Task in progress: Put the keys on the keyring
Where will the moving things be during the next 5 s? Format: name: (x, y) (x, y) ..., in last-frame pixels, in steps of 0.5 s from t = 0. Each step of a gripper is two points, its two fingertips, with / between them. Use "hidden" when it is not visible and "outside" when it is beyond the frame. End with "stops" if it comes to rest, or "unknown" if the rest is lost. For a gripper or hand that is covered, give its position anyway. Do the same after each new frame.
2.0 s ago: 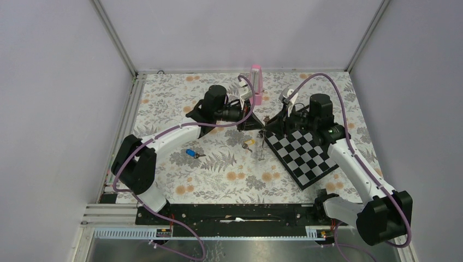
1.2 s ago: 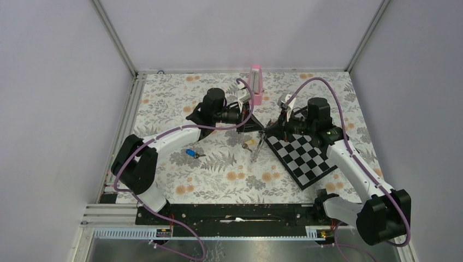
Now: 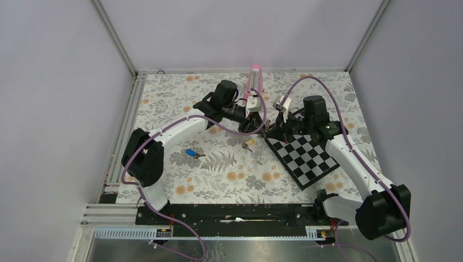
large metal keyring: (261, 146) (261, 148) (260, 149) (259, 148) (249, 142) (223, 127) (217, 124) (218, 127) (217, 127) (218, 127) (221, 129)
red-headed key: (267, 127) (267, 129) (267, 131) (266, 132) (253, 129) (219, 121) (210, 104) (216, 119) (212, 111) (214, 118) (218, 123)
robot's left gripper: (266, 128)/(266, 133) (267, 132)/(267, 132) (266, 135)/(266, 135) (267, 133)/(267, 133) (249, 115)/(249, 115) (220, 109)/(220, 109) (214, 112)/(214, 112) stops
robot's right gripper: (267, 135)/(267, 135) (267, 135)/(267, 135) (269, 132)/(273, 126) (268, 134)/(271, 127) (271, 129)/(278, 119) (253, 137)/(260, 128) (243, 142)/(248, 135) (241, 142)/(246, 137) (242, 144)/(246, 140) (244, 143)/(244, 143) (243, 135)/(243, 135)

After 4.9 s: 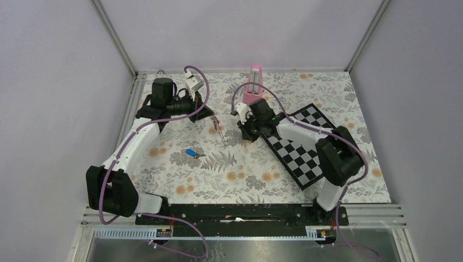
large metal keyring: (219, 128) (234, 134) (239, 138) (237, 142) (236, 144) (237, 145) (238, 145) (239, 145) (242, 145) stops
red-headed key: (216, 123) (228, 126) (234, 126) (240, 126) (242, 128) stops
yellow-headed key: (245, 143) (246, 132) (246, 137) (245, 136) (246, 135) (247, 135) (247, 134) (245, 133) (244, 134) (244, 135) (245, 138)
robot's left gripper: (214, 113)/(214, 113) (226, 115)/(226, 115) (237, 123)/(237, 124) (239, 127)/(239, 127) (241, 130)/(241, 130) stops
robot's right gripper: (243, 137)/(243, 137) (247, 121)/(247, 121) (245, 133)/(245, 133) (245, 130)/(245, 130) (245, 130)/(245, 130) (245, 128)/(245, 128) (247, 129)/(247, 129) (245, 127)/(245, 127) (245, 127)/(245, 127) (245, 128)/(245, 128) (245, 133)/(245, 132)

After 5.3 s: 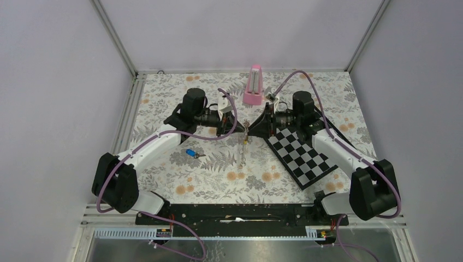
large metal keyring: (244, 148) (243, 147) (249, 146) (251, 147) (252, 146) (251, 148) (253, 149) (250, 150) (247, 151) (250, 152) (252, 151)
red-headed key: (246, 125) (250, 129) (249, 126) (249, 135) (252, 133) (252, 136) (254, 132) (254, 136) (257, 140) (255, 140) (252, 138)
yellow-headed key: (246, 140) (247, 137) (250, 135) (251, 136) (253, 134) (254, 136) stops
robot's left gripper: (245, 130)/(245, 130) (248, 129)/(248, 129) (249, 128)/(249, 129) (249, 128)/(249, 128) (250, 123)/(250, 126) (251, 130)/(251, 134) (253, 130)/(252, 135) stops

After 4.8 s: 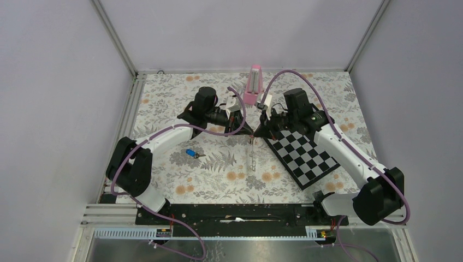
red-headed key: (252, 139) (254, 135) (255, 130) (257, 127) (257, 128) (256, 129) (256, 131) (257, 127) (254, 129) (254, 134) (256, 139)
robot's right gripper: (254, 134)/(254, 134) (258, 132)/(260, 126) (257, 134)/(258, 132) (257, 133)/(257, 133) (255, 134)/(255, 134) (256, 136)/(258, 131) (256, 133)/(257, 128) (255, 131)/(255, 129) stops

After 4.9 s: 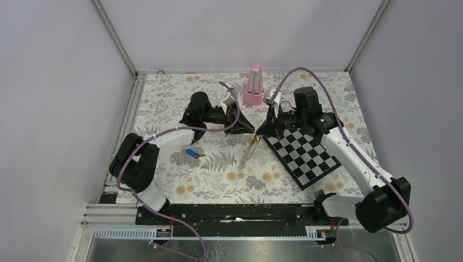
red-headed key: (256, 139) (257, 139) (258, 139) (258, 139) (258, 139) (259, 137) (259, 131) (260, 126) stops
robot's right gripper: (256, 132)/(256, 132) (259, 135)/(259, 135) (259, 135)/(259, 135) (259, 135)/(259, 135) (259, 136)/(259, 136) (259, 136)/(259, 136) (262, 133)/(265, 124) (260, 138)/(261, 131) (259, 136)/(259, 136) (258, 137)/(258, 137) (258, 141)/(259, 134)

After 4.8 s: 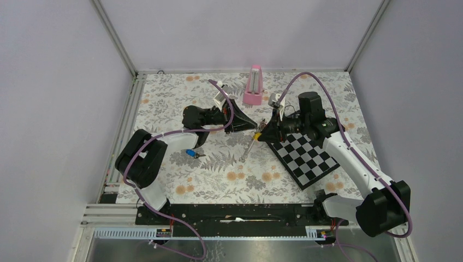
red-headed key: (263, 124) (258, 125) (260, 125) (260, 125) (262, 132) (262, 135) (262, 135) (262, 135) (263, 133) (265, 130) (266, 127)
robot's right gripper: (258, 139)/(258, 135) (261, 136)/(263, 127) (260, 130)/(261, 125) (259, 130)/(259, 130) (264, 129)/(264, 129) (264, 133)/(264, 133) (263, 133)/(263, 133) (263, 133)/(263, 133) (263, 133)/(263, 133) (266, 134)/(268, 129) (264, 140)/(264, 136)

